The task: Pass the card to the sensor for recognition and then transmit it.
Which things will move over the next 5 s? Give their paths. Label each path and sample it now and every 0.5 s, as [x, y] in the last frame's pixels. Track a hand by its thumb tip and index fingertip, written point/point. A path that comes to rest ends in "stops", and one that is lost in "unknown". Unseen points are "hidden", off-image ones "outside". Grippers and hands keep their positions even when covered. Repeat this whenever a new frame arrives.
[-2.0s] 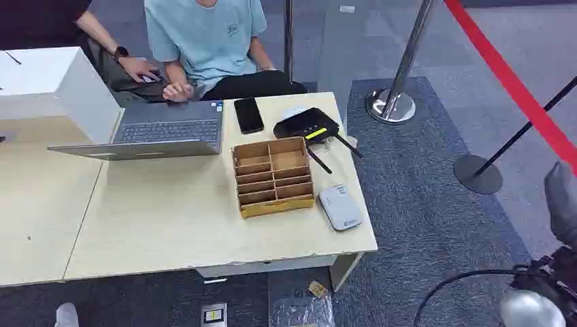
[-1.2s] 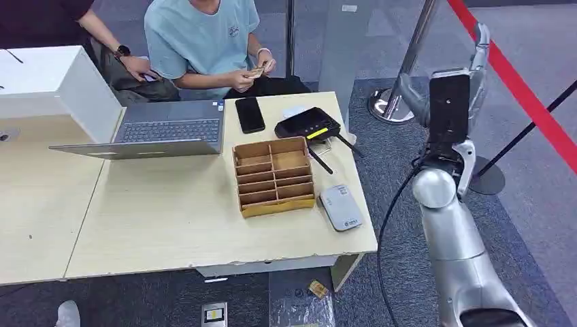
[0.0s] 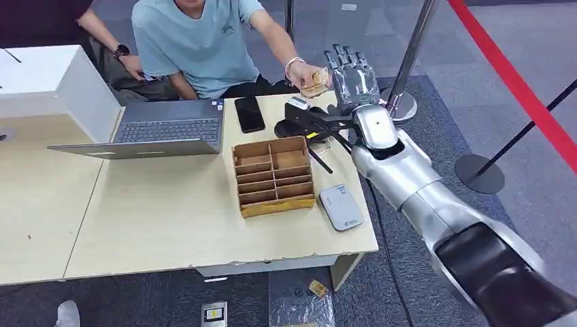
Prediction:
yellow card: [316, 84] [319, 93] hidden hidden hidden hidden hidden hidden hidden hidden [340, 227]
silver robot hand: [325, 98]/[326, 52] [316, 105]/[320, 63] [298, 106]/[303, 88] [287, 113]/[290, 98] [287, 115]/[289, 98] [293, 118]/[296, 100] [320, 135]/[325, 119] [346, 167]/[354, 155] [349, 183]/[358, 171] [347, 195]/[357, 182] [344, 206]/[355, 193]
right hand of person in blue shirt: [310, 84]/[325, 79] [317, 91]/[328, 88] [305, 96]/[318, 92] [293, 104]/[305, 102] [287, 87]/[298, 86] [279, 71]/[290, 72] [263, 85]/[274, 89] [259, 93]/[267, 95] stops

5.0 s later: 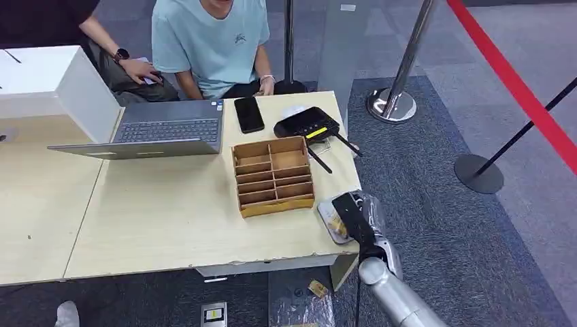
yellow card: [340, 227] hidden [307, 322] stops
yellow card: hidden hidden [270, 81] [242, 76] [219, 52] [262, 109] [292, 126] [294, 129] [267, 129] [252, 132] [253, 129]
silver robot hand: [344, 206]/[355, 193] [343, 210]/[355, 200] [343, 208]/[355, 197] [337, 202]/[352, 191] [329, 189]/[354, 153] [328, 183]/[360, 145] [322, 165]/[353, 122] [306, 137]/[326, 91] [278, 126]/[284, 77] [260, 143]/[257, 84] [252, 135]/[259, 115]
left hand of person in blue shirt: outside outside outside [235, 73]/[234, 79] [213, 48]/[216, 54] [251, 105]/[255, 112] [284, 117]/[283, 126] [288, 122]/[285, 130] [261, 123]/[256, 130] [244, 126]/[236, 129] [247, 126]/[239, 137]
right hand of person in blue shirt: [261, 91]/[268, 95] [266, 90]/[274, 93] [270, 79]/[279, 83] [243, 75]/[245, 81] [265, 89]/[271, 94] [270, 87]/[277, 92] [274, 81]/[283, 88] [278, 77]/[287, 85] stops

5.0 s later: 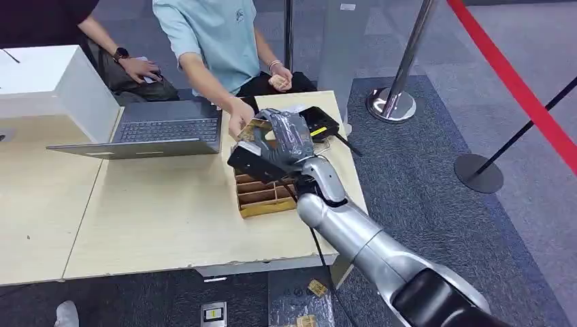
yellow card: [253, 129] [274, 140] [323, 170] [345, 191] [348, 198] [347, 202] [347, 195] [355, 150] [329, 98] [316, 77] [310, 77]
silver robot hand: [252, 135]/[259, 115] [273, 144]/[278, 128] [318, 175]/[327, 161] [340, 195]/[348, 182] [342, 202]/[351, 189] [342, 207]/[351, 193] [342, 200]/[351, 186] [350, 154]/[362, 141] [326, 105]/[334, 87] [314, 84]/[320, 64] [310, 83]/[313, 62]
left hand of person in blue shirt: [247, 126]/[239, 137] [264, 74]/[264, 86] [263, 61]/[264, 72] [262, 84]/[258, 91] outside outside outside outside outside outside outside
right hand of person in blue shirt: [279, 78]/[288, 87] [267, 79]/[273, 87] [257, 60]/[262, 70] outside outside outside outside outside outside outside outside

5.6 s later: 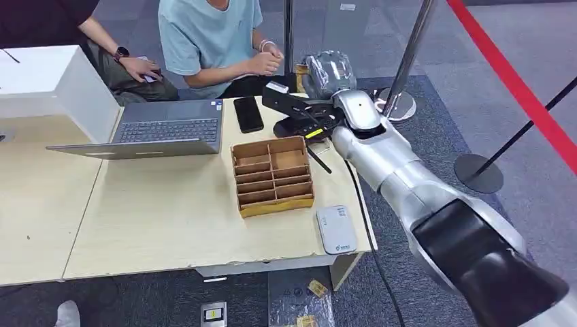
yellow card: [303, 77] [302, 83] [302, 89] [274, 112] [272, 159] [289, 183] hidden hidden hidden hidden hidden
smartphone with pale case: [145, 70] [145, 70] [145, 70] [145, 70] [145, 70] [145, 70] [145, 69] [143, 61] [144, 44] hidden hidden
silver robot hand: [305, 81]/[306, 60] [307, 86]/[303, 59] [308, 91]/[301, 58] [307, 105]/[300, 51] [311, 112]/[308, 56] [316, 116]/[319, 60] [313, 127]/[317, 78] [308, 148]/[306, 112] [304, 160]/[307, 142] [298, 171]/[300, 153] [293, 182]/[293, 164]
left hand of person in blue shirt: [278, 57]/[279, 65] [285, 70]/[286, 78] [293, 83]/[293, 91] [268, 110]/[268, 117] [268, 153]/[272, 161] [282, 163]/[291, 172] [267, 103]/[267, 114] [260, 62]/[260, 70] [260, 90]/[254, 96] outside outside
right hand of person in blue shirt: [276, 51]/[281, 58] [274, 56]/[279, 63] [271, 61]/[278, 69] [268, 72]/[274, 80] [261, 85]/[266, 92] [256, 90]/[263, 94] [260, 82]/[268, 88] [268, 60]/[275, 67] outside outside outside
human hand with black watch: [160, 68]/[162, 79] [160, 68]/[162, 79] [160, 68]/[162, 79] [160, 68]/[162, 79] [160, 68]/[162, 79] [159, 68]/[162, 78] [158, 66]/[160, 76] [155, 57]/[156, 68] [154, 42]/[151, 52] outside outside

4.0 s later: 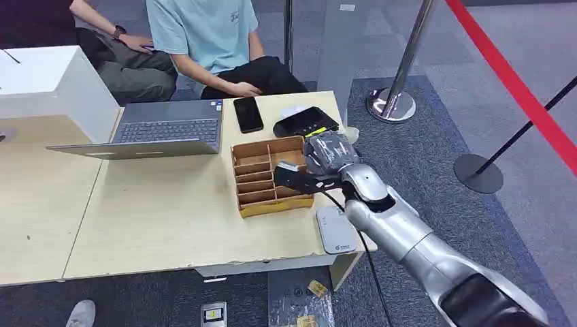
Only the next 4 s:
smartphone with pale case: [144, 44] hidden hidden hidden [95, 32] [65, 24] [52, 12] [49, 5] [56, 9]
silver robot hand: [304, 160]/[307, 142] [298, 171]/[300, 153] [293, 182]/[293, 164] [288, 186]/[289, 170] [286, 178]/[287, 162] [282, 146]/[280, 128] [272, 102]/[268, 82] [267, 89]/[261, 70] [274, 97]/[266, 65]
left hand of person in blue shirt: [260, 90]/[254, 96] outside outside outside outside outside [263, 63]/[274, 94] [265, 71]/[275, 95] [272, 64]/[274, 79]
human hand with black watch: [154, 42]/[151, 52] outside outside [138, 40]/[142, 51] [111, 27]/[102, 42] [87, 22]/[69, 34] [78, 11]/[55, 19] [77, 4]/[51, 11] [75, 5]/[57, 18]

